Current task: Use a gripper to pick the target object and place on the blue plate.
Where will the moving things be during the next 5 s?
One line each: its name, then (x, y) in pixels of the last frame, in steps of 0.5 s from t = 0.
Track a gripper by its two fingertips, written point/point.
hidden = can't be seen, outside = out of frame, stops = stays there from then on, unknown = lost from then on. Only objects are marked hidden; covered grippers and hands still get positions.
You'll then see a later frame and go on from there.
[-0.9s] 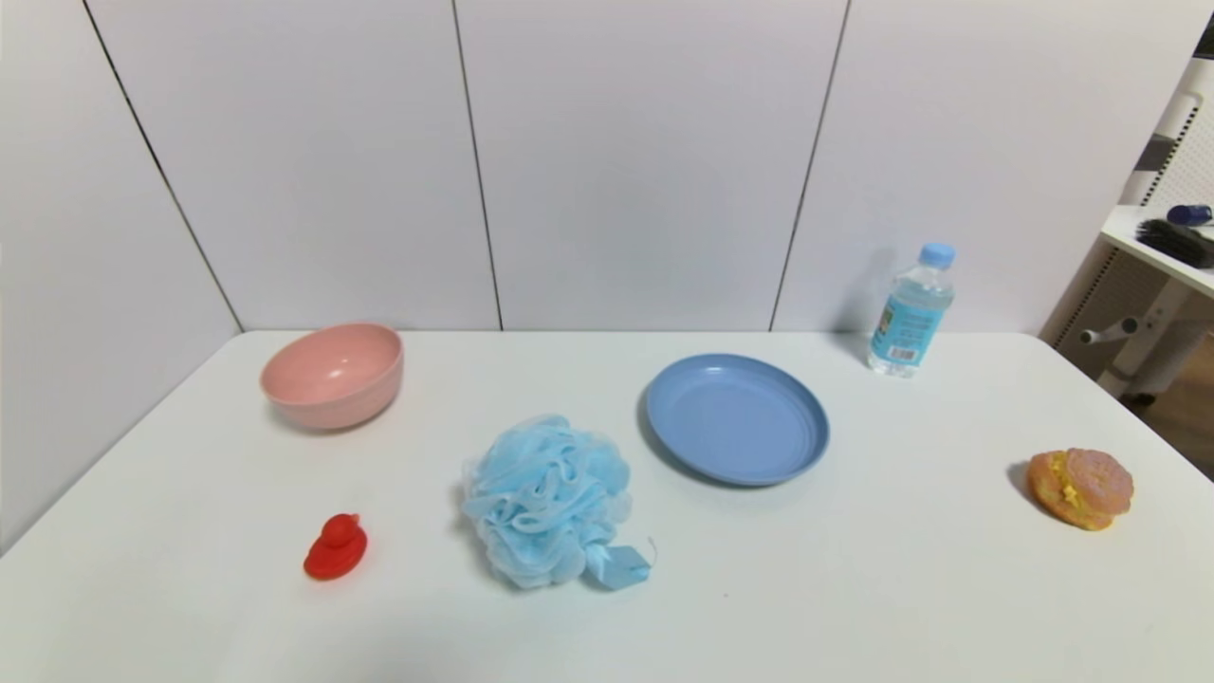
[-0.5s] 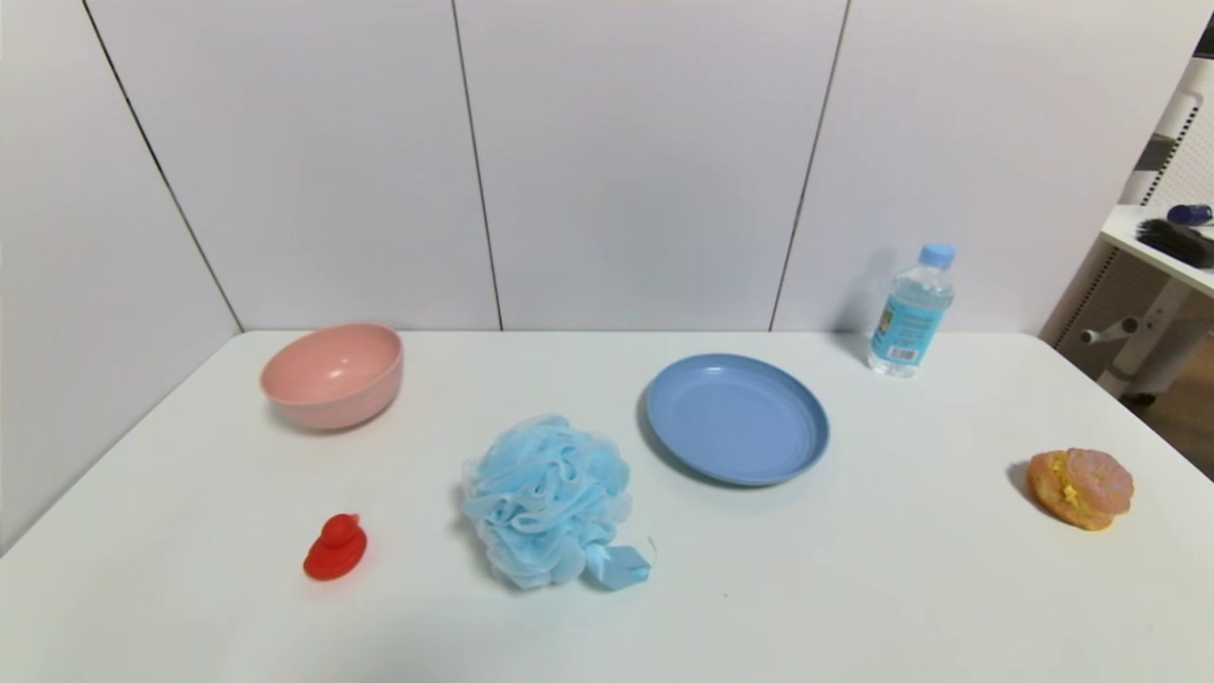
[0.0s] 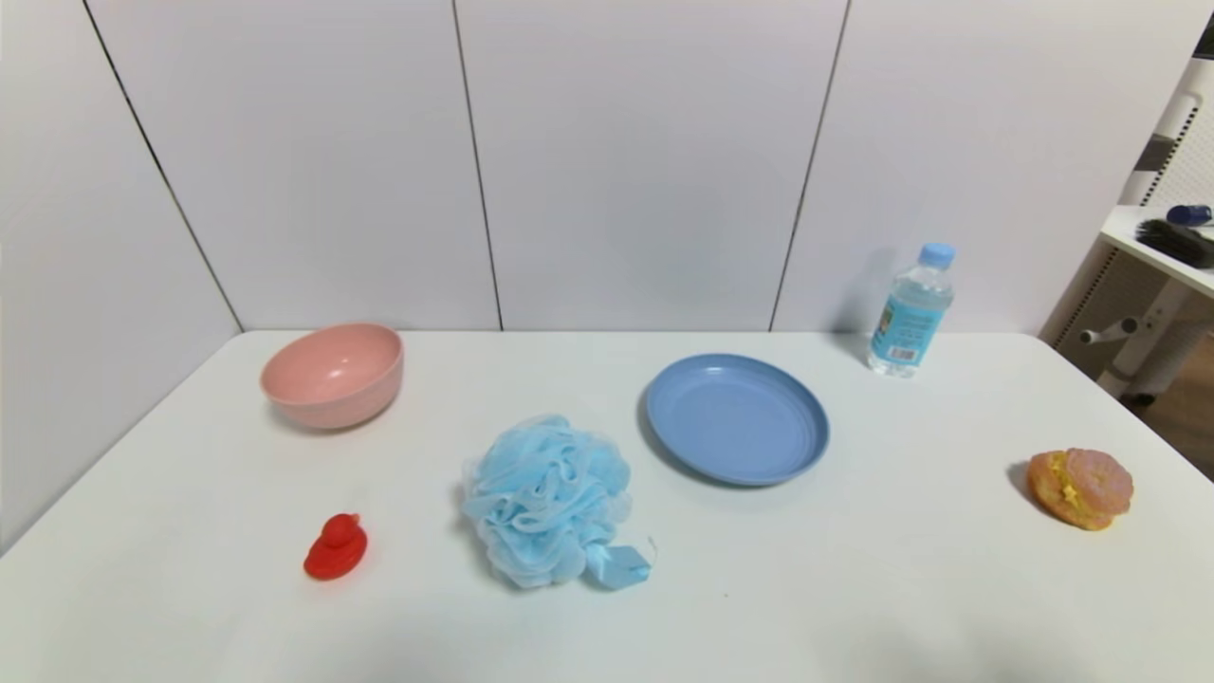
light blue bath pouf: (550, 505) (550, 505) (550, 505) (550, 505) (550, 505) (546, 505) (539, 506) (555, 475) (629, 374) (749, 311) (738, 385)
black robot gripper: outside outside (709, 209)/(780, 152) (544, 453)/(614, 354) (516, 527)/(575, 427) (505, 541)/(564, 443) (502, 538)/(546, 469) (539, 477)/(555, 460) (640, 358)/(651, 349) (756, 292)/(766, 284) (742, 366)/(753, 357)

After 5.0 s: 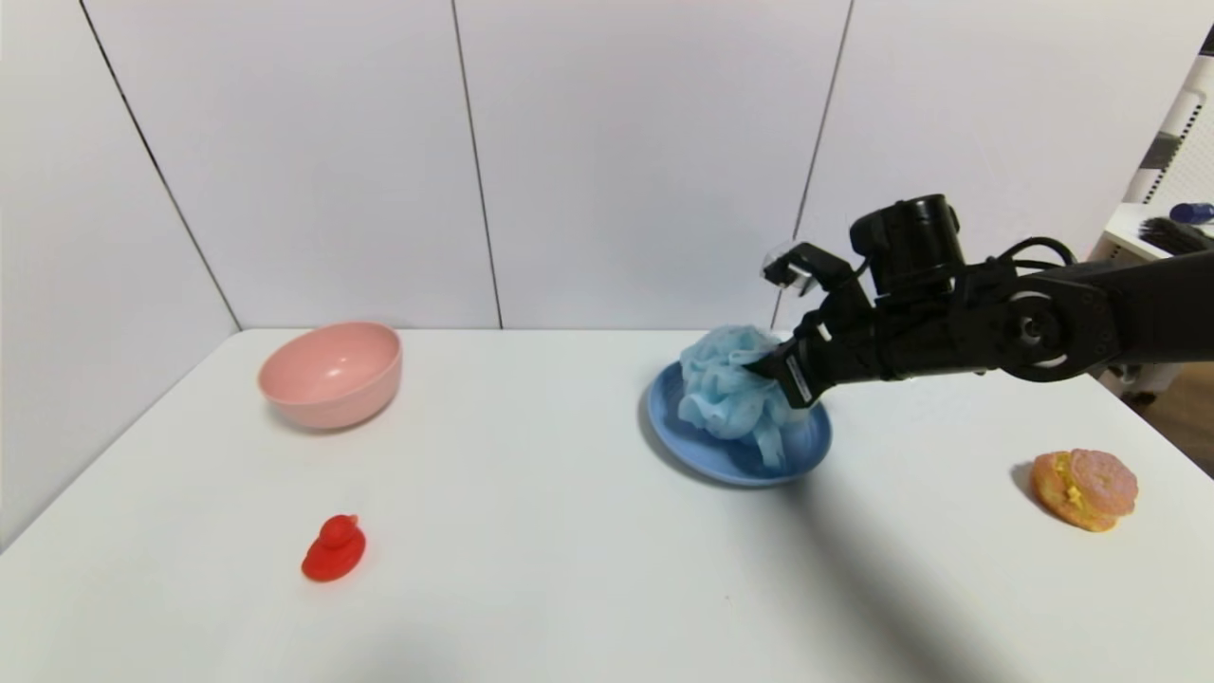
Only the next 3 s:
black robot gripper: (742, 366)/(753, 357) (721, 374)/(763, 342) (758, 301)/(810, 260) (942, 347)/(1019, 291) outside outside outside

